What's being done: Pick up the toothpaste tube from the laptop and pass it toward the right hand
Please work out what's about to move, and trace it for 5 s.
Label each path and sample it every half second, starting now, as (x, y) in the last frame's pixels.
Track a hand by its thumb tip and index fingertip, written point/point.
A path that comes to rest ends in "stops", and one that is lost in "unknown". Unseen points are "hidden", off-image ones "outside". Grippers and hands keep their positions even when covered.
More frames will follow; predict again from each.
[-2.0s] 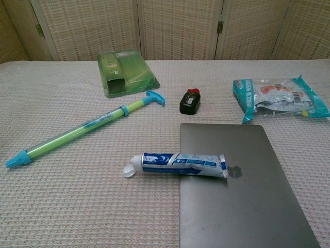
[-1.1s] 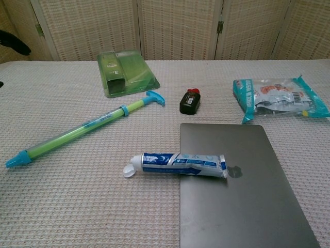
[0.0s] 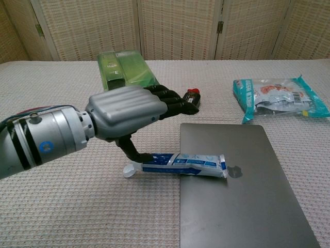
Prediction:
blue and white toothpaste tube: (178, 164) (178, 164) (180, 141) (179, 137) (179, 136) (166, 150) (164, 151) (164, 151) (146, 149) (140, 148) (140, 148)
left robot hand: (152, 158)/(197, 111) (169, 178)/(213, 136) (154, 137)/(178, 93) (161, 119)/(183, 108) (178, 119)/(200, 119) (182, 129)/(195, 143) (158, 137)/(168, 150) (166, 145)/(184, 148) (150, 151)/(163, 157) (107, 145)/(120, 153) (113, 132)/(127, 117)

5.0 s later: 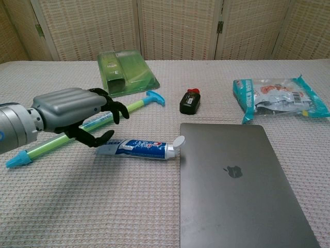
blue and white toothpaste tube: (140, 148) (140, 148) (140, 149) (137, 147) (133, 138) (132, 115) (136, 103) (139, 101) (135, 99) (134, 93) (145, 89)
left robot hand: (113, 132)/(127, 117) (128, 154)/(134, 134) (133, 156)/(134, 140) (129, 152)/(131, 139) (122, 141)/(128, 129) (121, 120)/(126, 107) (126, 109)/(130, 94) (128, 109)/(132, 93) (122, 107)/(126, 91) (121, 104)/(124, 87) (134, 102)/(136, 84)
right robot hand: outside outside outside outside outside outside (249, 90)/(207, 43) (216, 106)/(178, 65) (222, 114)/(184, 70) (218, 102)/(177, 47) (169, 81)/(140, 3)

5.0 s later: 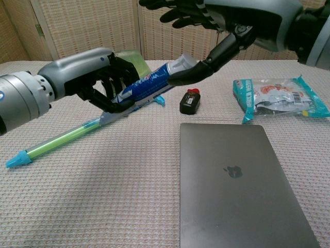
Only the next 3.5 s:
blue and white toothpaste tube: (145, 89) (147, 82) (148, 82) (144, 78) (141, 81) (139, 77) (118, 114) (104, 145)
left robot hand: (134, 102)/(136, 84) (137, 97)/(138, 78) (138, 94)/(137, 75) (137, 91)/(136, 70) (136, 88)/(135, 68) (133, 88)/(134, 67) (111, 117)/(121, 96) (96, 138)/(113, 114)
right robot hand: (169, 81)/(140, 3) (139, 80)/(121, 6) (120, 69)/(118, 2) (104, 45)/(118, 0) (104, 47)/(123, 7) (133, 13)/(150, 0) (189, 14)/(201, 0) (222, 22)/(232, 0)

